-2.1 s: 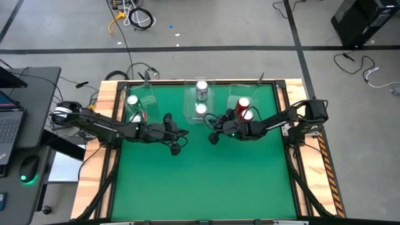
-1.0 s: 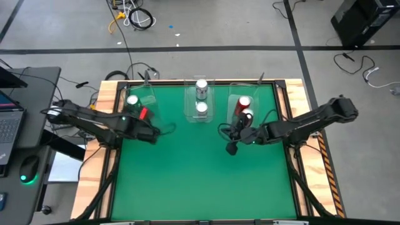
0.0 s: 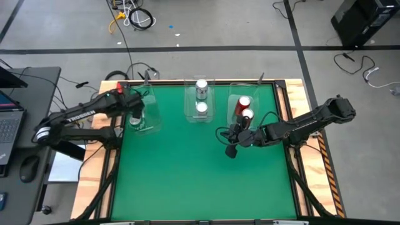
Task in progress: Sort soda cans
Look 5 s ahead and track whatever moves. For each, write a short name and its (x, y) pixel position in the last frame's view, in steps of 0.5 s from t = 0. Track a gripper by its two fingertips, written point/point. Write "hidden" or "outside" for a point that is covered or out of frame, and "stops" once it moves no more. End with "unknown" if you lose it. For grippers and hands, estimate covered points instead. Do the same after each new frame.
clear plastic bin: (143, 109) (144, 110) (144, 110) (144, 110) (144, 110) (144, 110) (146, 109) (149, 107) (152, 106) (154, 104) (155, 104)
green soda can: (135, 105) hidden hidden hidden (136, 106) (136, 105) (139, 104) (145, 103) (147, 102) (150, 100) (151, 100)
green soda can: (138, 122) (139, 121) (140, 121) (138, 122) (138, 122) (138, 122) (139, 121) (141, 120) (143, 118) (144, 117) (146, 117)
robot's left gripper: (123, 107)/(123, 107) (124, 109)/(124, 109) (128, 106)/(128, 106) (125, 104)/(125, 105) (144, 89)/(144, 89) (154, 96)/(154, 96) (158, 94)/(158, 94) (161, 96)/(161, 96) (166, 97)/(166, 97) (167, 89)/(167, 89) (169, 84)/(169, 84)

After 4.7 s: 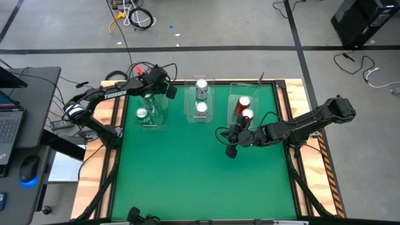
clear plastic bin: (154, 104) (156, 104) (162, 106) (162, 106) (163, 106) (163, 106) (163, 107) (164, 110) (165, 112) stops
green soda can: (150, 100) (151, 99) (156, 101) (156, 102) (156, 102) (156, 101) (156, 102) (157, 105) (157, 108) stops
green soda can: (144, 117) (148, 116) (171, 114) (169, 111) (169, 112) (169, 112) (170, 114) (170, 116) (171, 119) stops
robot's left gripper: (167, 86)/(167, 86) (170, 83)/(170, 83) (172, 80)/(172, 80) (167, 87)/(167, 87) (168, 107)/(168, 107) (165, 116)/(165, 117) (168, 131)/(168, 131) (167, 126)/(167, 126) (166, 129)/(166, 129) (171, 106)/(171, 106) (170, 97)/(170, 97)
robot's right gripper: (221, 134)/(221, 134) (221, 134)/(221, 134) (221, 134)/(221, 134) (221, 135)/(221, 135) (221, 137)/(221, 137) (220, 140)/(220, 140) (219, 140)/(219, 140) (204, 114)/(204, 114) (187, 105)/(187, 105) (197, 120)/(197, 120) (197, 129)/(197, 129)

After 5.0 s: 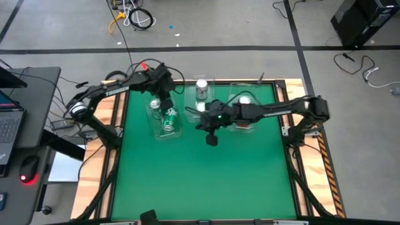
robot's left gripper: (170, 97)/(170, 97) (171, 101)/(171, 101) (171, 104)/(171, 104) (171, 105)/(171, 105) (167, 99)/(167, 99) (169, 105)/(169, 105) (172, 105)/(172, 105) (173, 110)/(173, 110) (170, 97)/(170, 97) (166, 97)/(166, 97) (166, 101)/(166, 101)
robot's right gripper: (197, 129)/(197, 129) (177, 135)/(177, 135) (176, 132)/(176, 132) (176, 128)/(176, 128) stops

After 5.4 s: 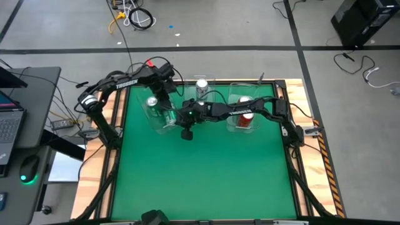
clear plastic bin: (159, 109) (159, 109) (159, 108) (159, 108) (159, 108) (160, 108) (161, 107) (162, 107) (163, 106) (164, 105) (167, 103)
green soda can: (154, 107) (154, 107) (154, 106) (154, 106) (154, 107) (153, 107) (154, 106) (155, 105) (156, 104) (158, 103) (162, 100)
robot's left gripper: (168, 102)/(168, 102) (165, 97)/(165, 97) (167, 102)/(167, 102) (170, 101)/(170, 101) (174, 110)/(174, 110) (173, 115)/(173, 115) (160, 102)/(160, 102) (136, 110)/(136, 110) (139, 106)/(139, 106) (145, 101)/(145, 101) (151, 93)/(151, 93)
robot's right gripper: (176, 123)/(176, 123) (176, 122)/(176, 122) (176, 122)/(176, 122) (176, 122)/(176, 122) (176, 122)/(176, 122) (176, 122)/(176, 122) (178, 125)/(178, 125) (193, 122)/(193, 122) (204, 110)/(204, 110) stops

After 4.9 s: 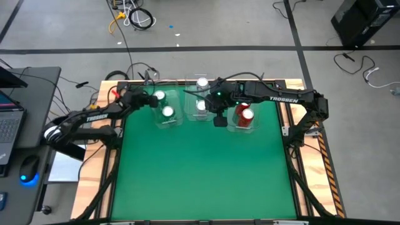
clear plastic bin: (242, 107) (242, 107) (242, 107) (242, 107) (239, 106) (238, 106) (237, 106) (236, 102) (235, 99) stops
red soda can: (242, 106) (242, 106) (242, 106) (242, 106) (238, 105) (236, 104) (236, 104) (235, 101) (234, 98) stops
red soda can: (246, 118) (246, 118) (246, 118) (246, 118) (243, 117) (241, 116) hidden hidden hidden (236, 107) (236, 107)
robot's left gripper: (149, 95)/(149, 95) (154, 87)/(154, 87) (155, 79)/(155, 79) (155, 82)/(155, 82) (157, 86)/(157, 86) (157, 86)/(157, 86) (157, 86)/(157, 86) (157, 87)/(157, 87) (162, 91)/(162, 91) (164, 94)/(164, 94) (164, 94)/(164, 94)
robot's right gripper: (206, 109)/(206, 109) (211, 106)/(211, 106) (245, 92)/(245, 92) (264, 101)/(264, 101) (251, 97)/(251, 97) (246, 98)/(246, 98) (234, 128)/(234, 128) (229, 117)/(229, 117) (220, 110)/(220, 110) (248, 90)/(248, 90) (255, 80)/(255, 80)

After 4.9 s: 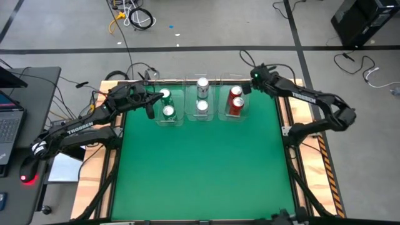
robot's left gripper: (164, 94)/(164, 94) (164, 94)/(164, 94) (165, 98)/(165, 98) (168, 115)/(168, 115) (168, 125)/(168, 125) (162, 129)/(162, 129) (152, 132)/(152, 132) (154, 131)/(154, 131) (157, 127)/(157, 127) stops
robot's right gripper: (255, 81)/(255, 81) (245, 80)/(245, 80) (242, 84)/(242, 84) (238, 117)/(238, 117) (244, 130)/(244, 130) (246, 130)/(246, 130) (246, 127)/(246, 127) (245, 125)/(245, 125) (246, 122)/(246, 122) stops

